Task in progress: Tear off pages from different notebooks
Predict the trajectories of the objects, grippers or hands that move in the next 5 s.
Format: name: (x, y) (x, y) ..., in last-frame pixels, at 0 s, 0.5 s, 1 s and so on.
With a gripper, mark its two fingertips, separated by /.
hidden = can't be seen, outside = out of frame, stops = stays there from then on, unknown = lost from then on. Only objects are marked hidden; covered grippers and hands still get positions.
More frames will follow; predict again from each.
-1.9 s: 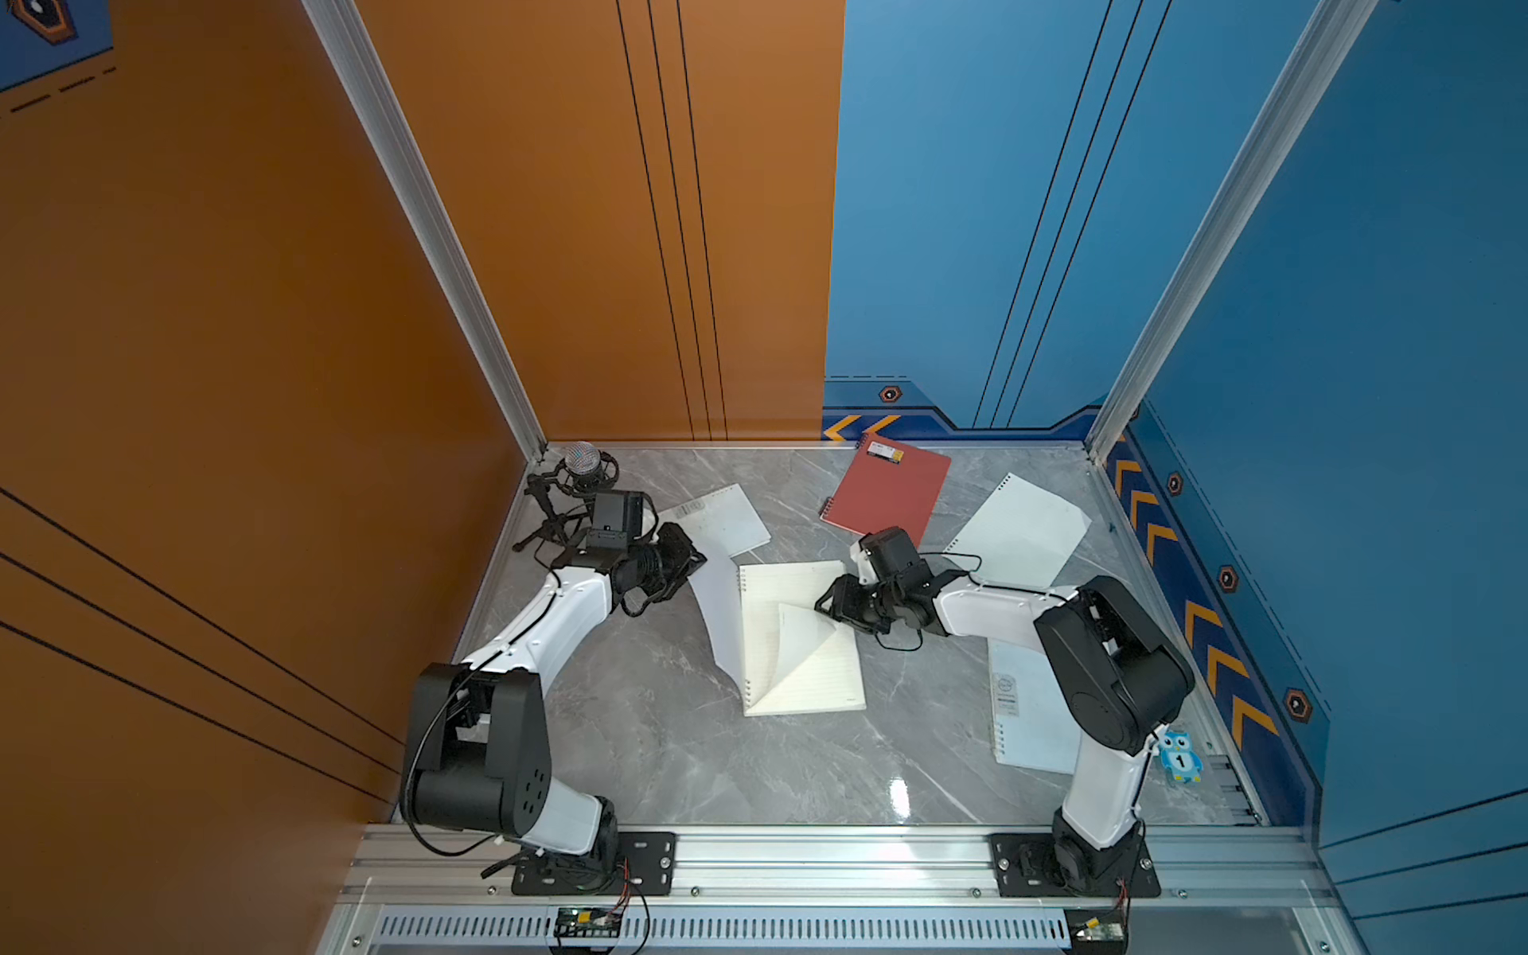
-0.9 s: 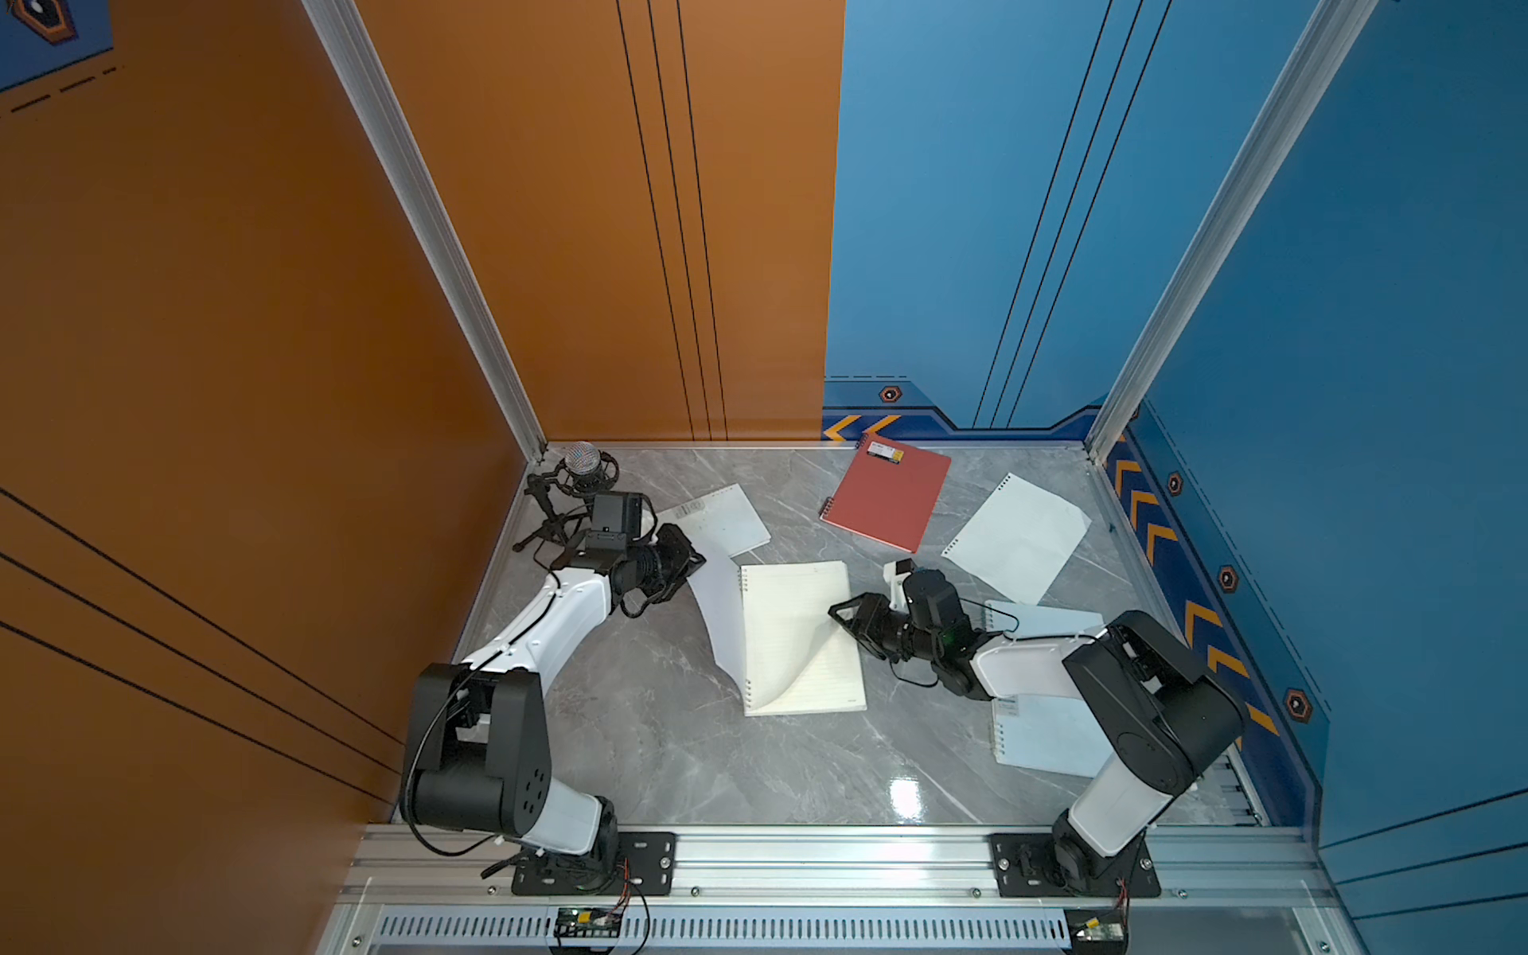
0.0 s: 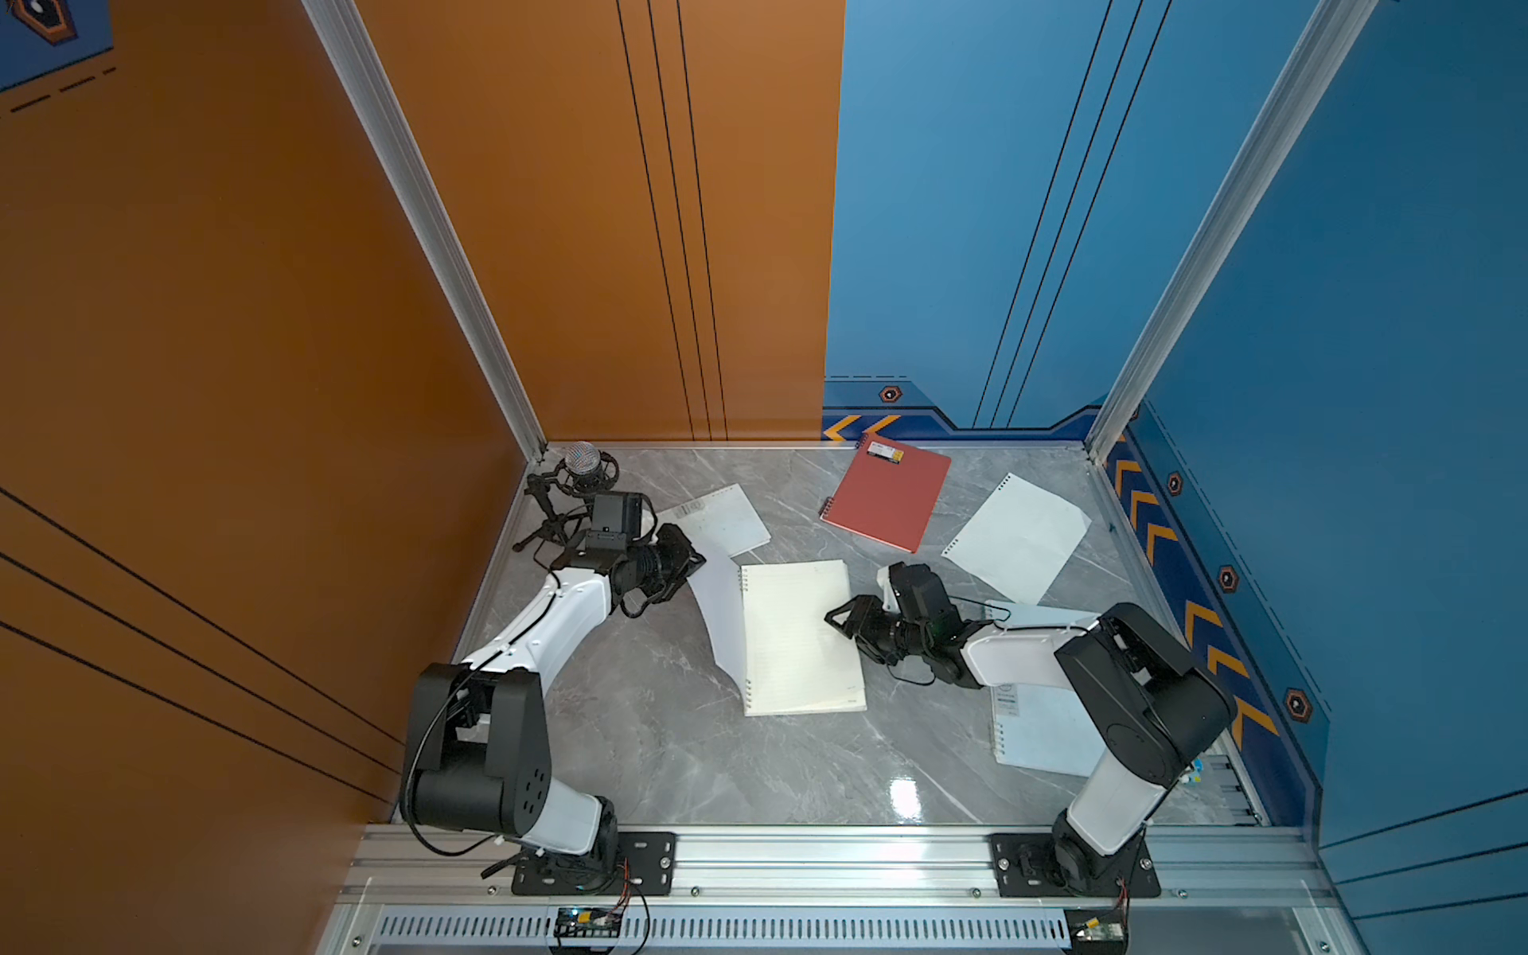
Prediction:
large spiral notebook with pale lavender cover: (778, 635) (778, 635) (778, 635) (778, 635) (766, 622) (745, 608) (721, 615) (691, 632) (652, 643) stops
large cream page: (800, 637) (795, 630) (798, 632) (790, 632) (777, 640) (798, 664) (899, 624) (991, 525) (1011, 535) stops
small white spiral notebook: (711, 528) (711, 528) (711, 528) (711, 528) (707, 528) (699, 527) (692, 525) (683, 523) (673, 519) stops
robot's left gripper: (704, 561)/(704, 560) (704, 561)/(704, 560) (704, 561)/(704, 560) (704, 561)/(705, 560) (692, 563)/(692, 562) (665, 563)/(666, 562) (633, 590)/(633, 589) (577, 633)/(577, 632) (528, 659)/(531, 655) (537, 622)/(559, 592) (587, 548)/(637, 506)
robot's right gripper: (827, 618)/(844, 634) (828, 624)/(833, 628) (810, 595)/(826, 606) (792, 578)/(793, 578) (737, 637)/(738, 636) (779, 686)/(779, 685) (903, 538)/(903, 538) (1030, 464)/(1031, 465) (1045, 486)/(1073, 506) (1058, 481)/(1116, 504) (916, 517)/(971, 526)

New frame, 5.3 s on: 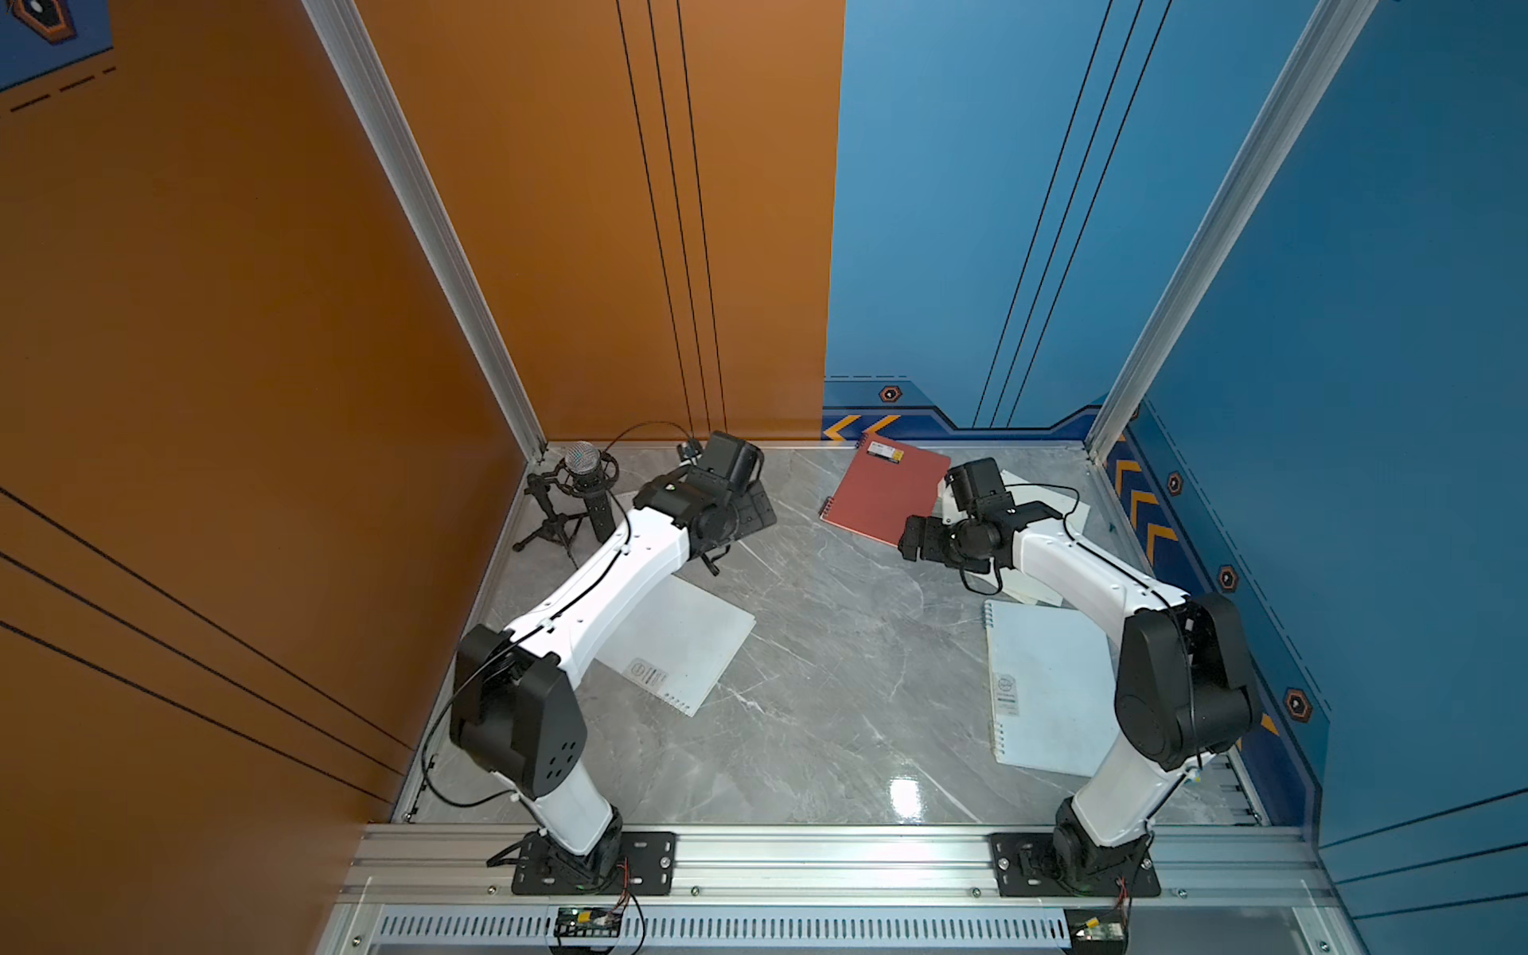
large spiral notebook with pale lavender cover: (659, 637) (659, 637) (650, 637) (616, 637) stops
robot's left gripper: (701, 534)/(757, 510) (766, 612)/(821, 598) (707, 659)/(761, 641) (620, 686)/(671, 650) (677, 558)/(729, 535) (652, 509)/(696, 487) (658, 503)/(702, 483) (710, 501)/(744, 487) (704, 485)/(735, 470) (707, 464)/(740, 448) (674, 470)/(708, 454)
robot's right gripper: (900, 545)/(950, 555) (929, 554)/(979, 569) (929, 552)/(978, 566) (921, 548)/(969, 563) (895, 555)/(940, 567) (896, 563)/(940, 575) stops

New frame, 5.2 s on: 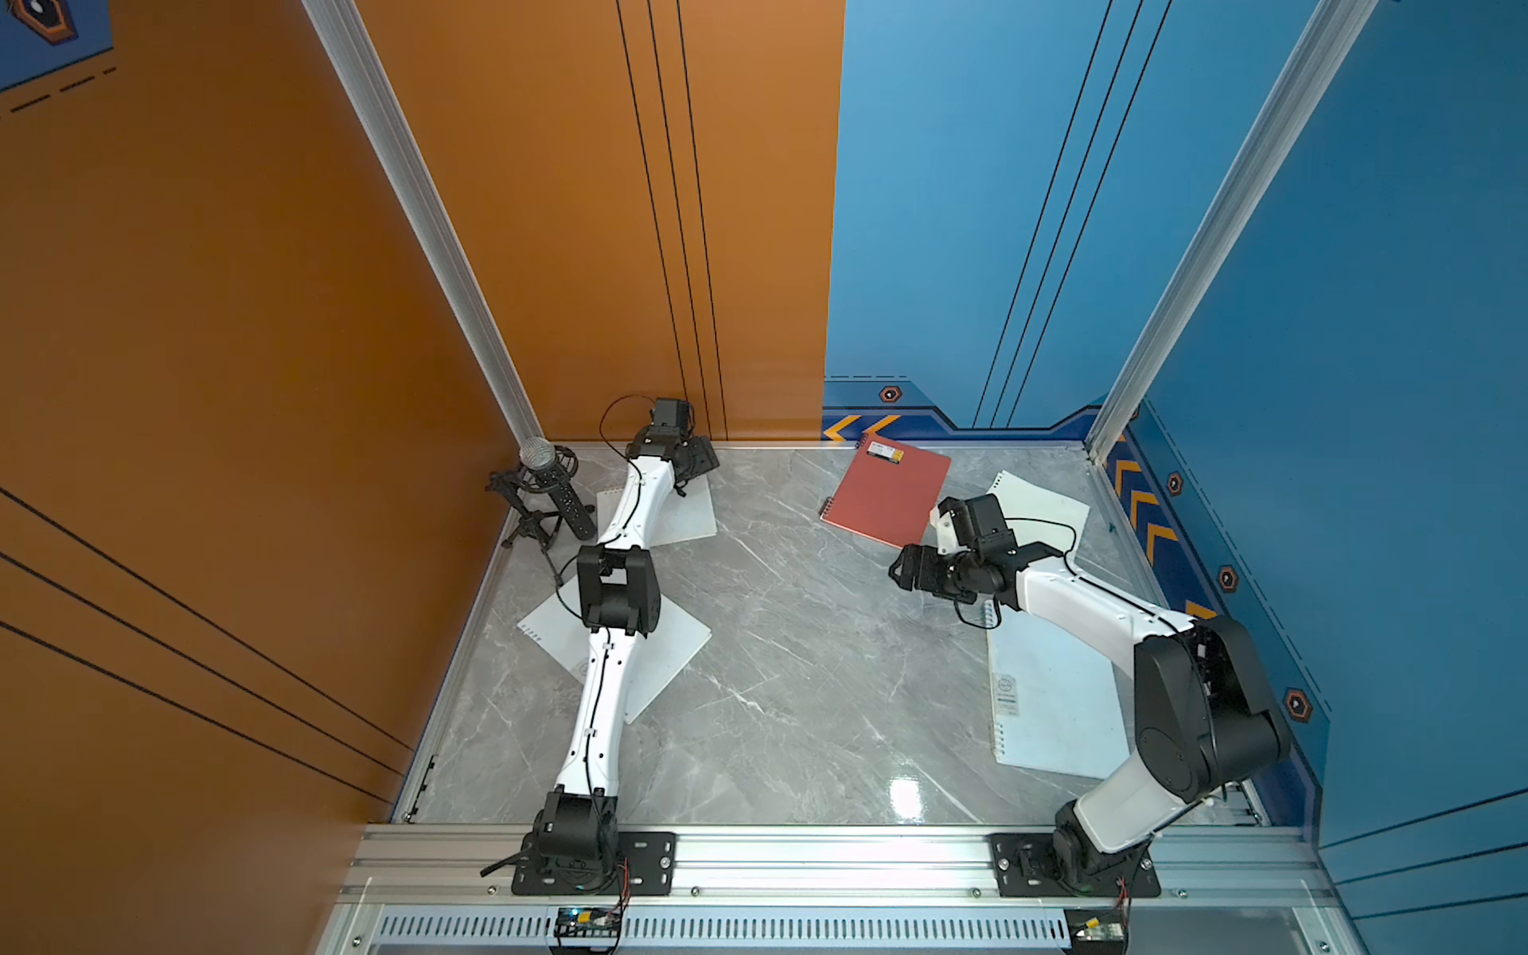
small white spiral notebook: (657, 513) (669, 512) (691, 509) (692, 513) (692, 513) (692, 513) (733, 537) (771, 571) (802, 590) (800, 606) (797, 606)
robot's left gripper: (677, 474)/(711, 458) (713, 476)/(745, 461) (778, 501)/(813, 490) (674, 459)/(712, 445) (664, 457)/(707, 447) (649, 475)/(686, 459) (695, 499)/(728, 481) (719, 540)/(753, 522) (746, 613)/(788, 604) (738, 625)/(798, 611) (735, 580)/(788, 567)
robot's right gripper: (890, 572)/(930, 582) (893, 571)/(932, 582) (895, 573)/(935, 583) (881, 583)/(921, 591) (871, 585)/(910, 591) (870, 584)/(909, 590) (862, 581)/(902, 588) (808, 589)/(841, 601) (830, 564)/(860, 580) (832, 542)/(863, 555) (831, 600)/(860, 613)

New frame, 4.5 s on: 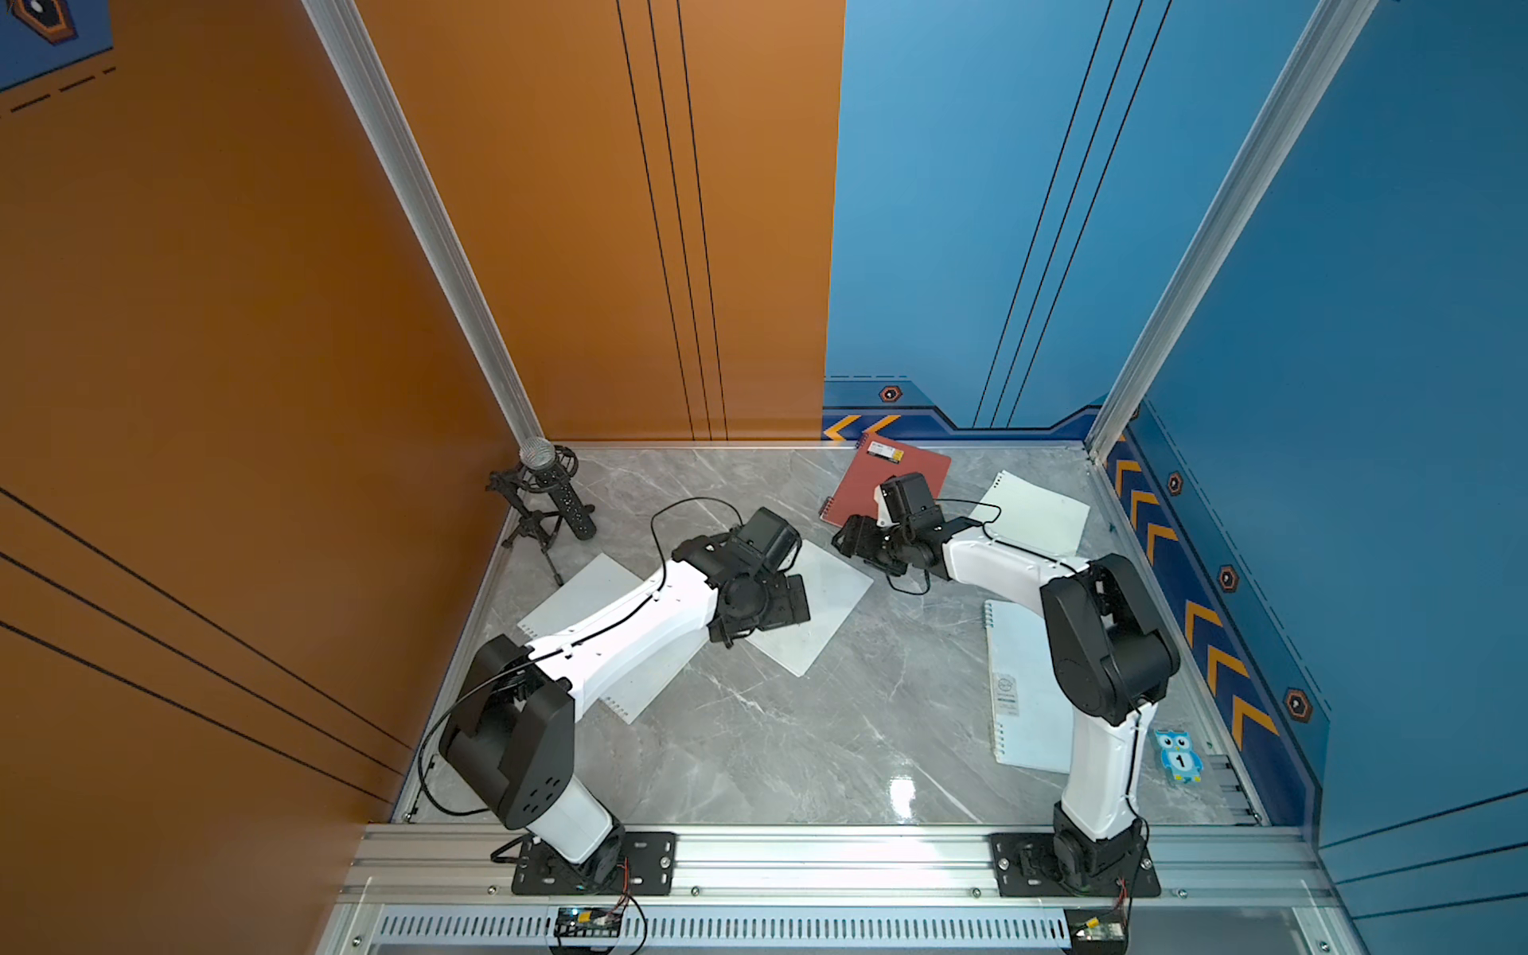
small white spiral notebook: (800, 606) (797, 606) (806, 614) (802, 613) (795, 611) (792, 606) (790, 606) (769, 604) (748, 603) stops
small cream page: hidden hidden hidden hidden hidden hidden (770, 602) (734, 597) (705, 594) stops
robot's left gripper: (738, 625)/(797, 611) (735, 580)/(788, 567) (751, 622)/(805, 611) (770, 626)/(825, 613) (713, 605)/(764, 581) (699, 585)/(748, 558) (711, 540)/(755, 511) (719, 519)/(760, 488) (712, 544)/(751, 510) (675, 580)/(716, 546) (656, 581)/(695, 545)
robot's right gripper: (833, 542)/(864, 555) (831, 600)/(860, 612) (828, 599)/(855, 613) (828, 593)/(852, 606) (819, 578)/(842, 592) (788, 545)/(811, 558) (752, 544)/(778, 554) (714, 548)/(749, 554) (734, 582)/(771, 587) (745, 619)/(787, 604) (690, 649)/(723, 605)

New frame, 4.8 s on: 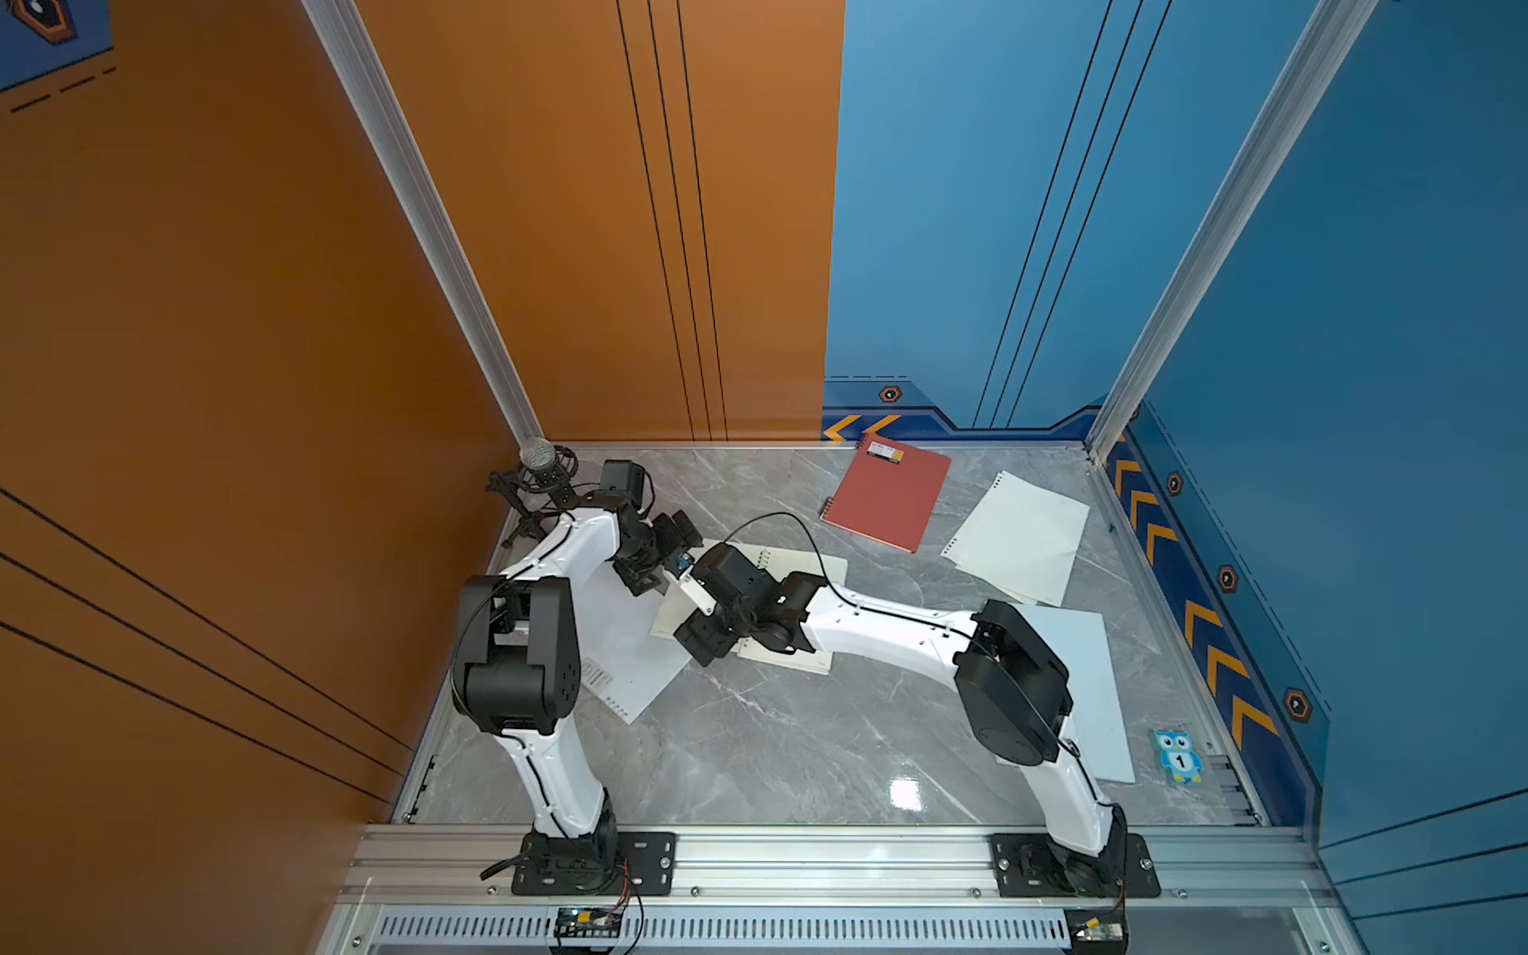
small white spiral notebook: (750, 604) (751, 604) (753, 604) (755, 604) (780, 600) (797, 601) (812, 604) (826, 606) stops
small cream page: (707, 597) (708, 597) (710, 597) (711, 597) (737, 589) (766, 593) (796, 600) (826, 606) stops
robot's left gripper: (661, 580)/(701, 544) (651, 581)/(690, 545) (654, 587)/(694, 552) (678, 576)/(716, 543) (708, 564)/(746, 531) (748, 542)/(786, 508) (772, 538)/(798, 515) (792, 537)/(804, 528) stops
robot's right gripper: (682, 637)/(719, 596) (698, 642)/(730, 599) (702, 631)/(736, 593) (761, 619)/(800, 603) (767, 600)/(805, 592) (770, 594)/(804, 587) (791, 592)/(818, 596) (819, 568)/(845, 582) (807, 560)/(832, 574) (798, 562)/(823, 572) (830, 503)/(847, 524)

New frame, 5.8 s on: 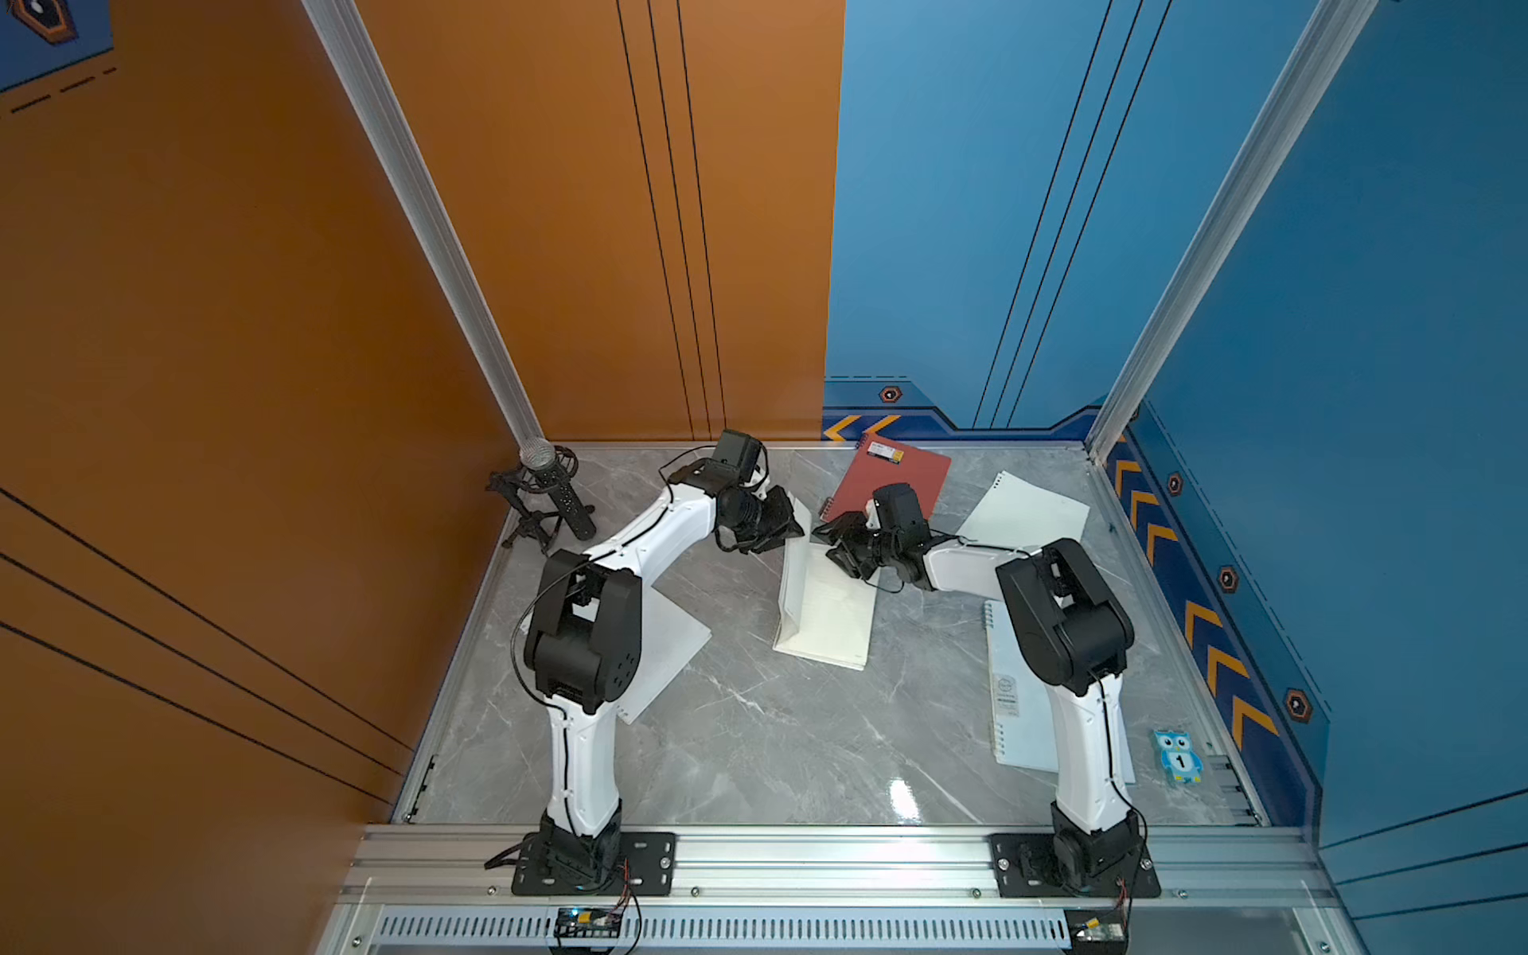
small white spiral notebook: (826, 597) (826, 597) (826, 597) (826, 597) (823, 597) (820, 597) (817, 599) (798, 581) (764, 555) (751, 544) (745, 537)
small cream page: (826, 604) (823, 601) (818, 601) (818, 603) (822, 605) (827, 606) (825, 614) (782, 628) (896, 560) (971, 547) (1019, 544)
robot's left gripper: (796, 538)/(804, 533) (796, 538)/(802, 534) (795, 543)/(800, 539) (795, 544)/(801, 540) (790, 548)/(806, 537) (778, 542)/(791, 532) (768, 546)/(769, 546) (742, 543)/(742, 543) (705, 513)/(706, 512) (676, 492)/(698, 479) (756, 489)/(804, 471)
robot's right gripper: (815, 531)/(827, 552) (799, 527)/(821, 547) (782, 559)/(808, 572) (792, 586)/(825, 595) (821, 587)/(855, 598) (841, 578)/(846, 580) (797, 581)/(797, 581) (766, 639)/(766, 639) (886, 552)/(887, 552) (1042, 527)/(1050, 532) (1062, 538)/(1102, 558)

